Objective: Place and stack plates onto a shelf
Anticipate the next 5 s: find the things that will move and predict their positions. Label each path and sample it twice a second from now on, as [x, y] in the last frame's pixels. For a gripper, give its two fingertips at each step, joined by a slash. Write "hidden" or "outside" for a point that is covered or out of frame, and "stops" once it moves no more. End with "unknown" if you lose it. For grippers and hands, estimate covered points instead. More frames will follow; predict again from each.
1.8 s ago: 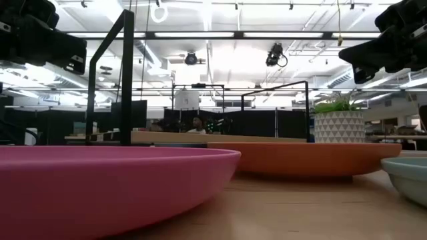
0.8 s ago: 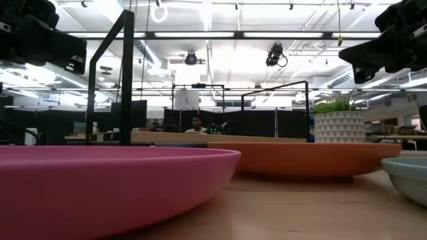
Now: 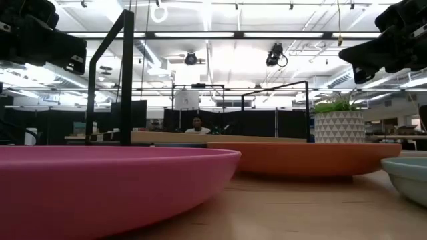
small beige plate: [376, 161] [376, 161] [376, 161] [376, 161] [376, 161] [376, 161] [376, 161] [363, 142] [342, 112] [299, 119] [256, 125]
robot's left gripper: [84, 43]/[84, 43] [85, 32]/[85, 32] [85, 5]/[85, 5] [91, 2]/[91, 2] outside outside outside outside outside outside outside
robot's right gripper: [339, 55]/[338, 56] [338, 47]/[337, 48] [337, 31]/[337, 32] [323, 79]/[323, 79] [348, 118]/[343, 120] [371, 140]/[366, 139] [371, 158]/[368, 156] [379, 155]/[379, 155] [346, 92]/[346, 92] [280, 97]/[280, 97] [265, 124]/[265, 124]

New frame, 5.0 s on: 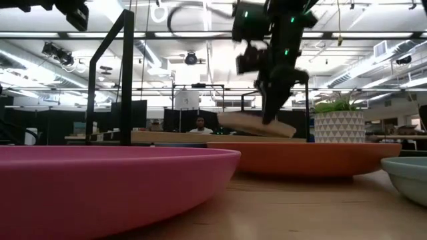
small peach plate: hidden hidden hidden hidden hidden hidden hidden hidden hidden [407, 145] [320, 109]
robot's left gripper: outside outside outside outside outside outside [106, 0]/outside [105, 4]/outside [105, 7]/outside stops
robot's right gripper: [265, 124]/[265, 124] [269, 134]/[267, 133] [271, 133]/[270, 133] [268, 117]/[266, 117] [268, 78]/[260, 84] [368, 96]/[348, 99] outside outside outside outside [355, 98]/[355, 98]

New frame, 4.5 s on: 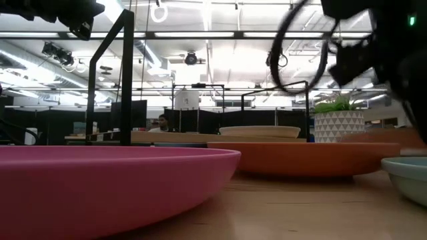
small peach plate: [407, 145] [320, 109] [266, 109] [254, 119] [254, 124] [257, 125] [262, 127] [266, 129] stops
robot's left gripper: [105, 8]/outside [105, 8]/[97, 0] [105, 8]/outside [103, 15]/[96, 6] [103, 18]/[96, 9] [107, 20]/[101, 12] [111, 23]/[107, 17] [118, 44]/[117, 40] [142, 89]/[142, 88] [155, 116]/[157, 115] [161, 133]/[159, 135]
robot's right gripper: outside [355, 98]/[355, 98] [287, 108]/[286, 108] [273, 122]/[273, 122] [274, 124]/[272, 123] [282, 114]/[277, 113] [237, 127]/[236, 126] [229, 101]/[228, 100] [226, 76]/[226, 75] [233, 69]/[232, 69] [240, 72]/[239, 72]

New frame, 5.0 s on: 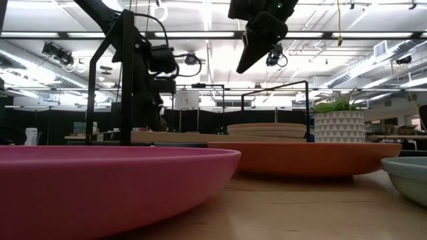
blue plate: [187, 148] [187, 148] [187, 148] [183, 138] [163, 105] [170, 107] [176, 109] [179, 115] [180, 120] stops
robot's left gripper: [161, 133]/[159, 135] [163, 144]/[158, 147] [162, 146]/[160, 147] [159, 138]/[159, 138] [160, 86]/[160, 86] [173, 81]/[173, 81] [182, 92]/[182, 92] [186, 99]/[186, 99] [188, 99]/[189, 96] [213, 46]/[212, 41] [238, 6]/outside
robot's right gripper: [240, 72]/[239, 72] [241, 72]/[241, 72] [242, 69]/[240, 69] [253, 64]/[252, 64] [261, 36]/[260, 38] [266, 26]/[265, 27] [269, 26]/[267, 28] [269, 26]/[267, 27] [269, 26]/[267, 27] [269, 25]/[267, 27] [281, 6]/[280, 8]

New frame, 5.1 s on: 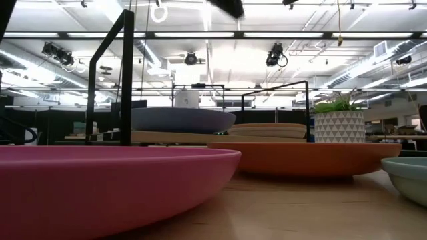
red-orange plate: [304, 159] [304, 159] [304, 159] [297, 153] [298, 113] [273, 64] [213, 78] [185, 98] [181, 99] [180, 111] [179, 113]
robot's left gripper: [239, 19]/[230, 10] [244, 105]/[231, 104] [247, 133]/[233, 136] [233, 164]/[230, 165] [236, 104]/[236, 104] [232, 34]/[232, 34] [207, 65]/[206, 65] [203, 91]/[204, 91] [211, 93]/[212, 92] [208, 94]/[215, 92] [195, 44]/[198, 43]
robot's right gripper: [285, 1]/[284, 4] outside/[288, 2] [291, 12]/[290, 15] [289, 10]/[288, 13] [289, 10]/[288, 13] [289, 10]/[288, 13] [286, 7]/[285, 10] [283, 3]/[282, 6] [281, 3]/[280, 5] outside/[277, 0] outside/[276, 0]

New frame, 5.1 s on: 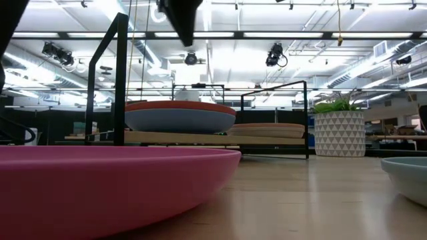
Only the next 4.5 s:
small beige plate: [265, 133] [265, 133] [265, 133] [259, 133] [253, 133] stops
small peach plate: [265, 129] [265, 129] [265, 129] [259, 129] [253, 129] stops
blue plate: [179, 121] [179, 121] [179, 121] [173, 121] [167, 120] stops
red-orange plate: [179, 113] [179, 113] [179, 113] [173, 113] [167, 112] stops
wooden shelf with black metal frame: [195, 121] [195, 121] [195, 121] [188, 119] [181, 119] stops
robot's left gripper: [186, 46]/[189, 45] [154, 78]/[155, 77] [132, 111]/[133, 111] [106, 118]/[107, 117] [104, 115]/[106, 114] [130, 133]/[131, 133] [135, 143]/[142, 143] [131, 147]/[136, 149] [134, 149]/[134, 149] [143, 121]/[144, 121]
robot's right gripper: outside/[277, 0] outside stops

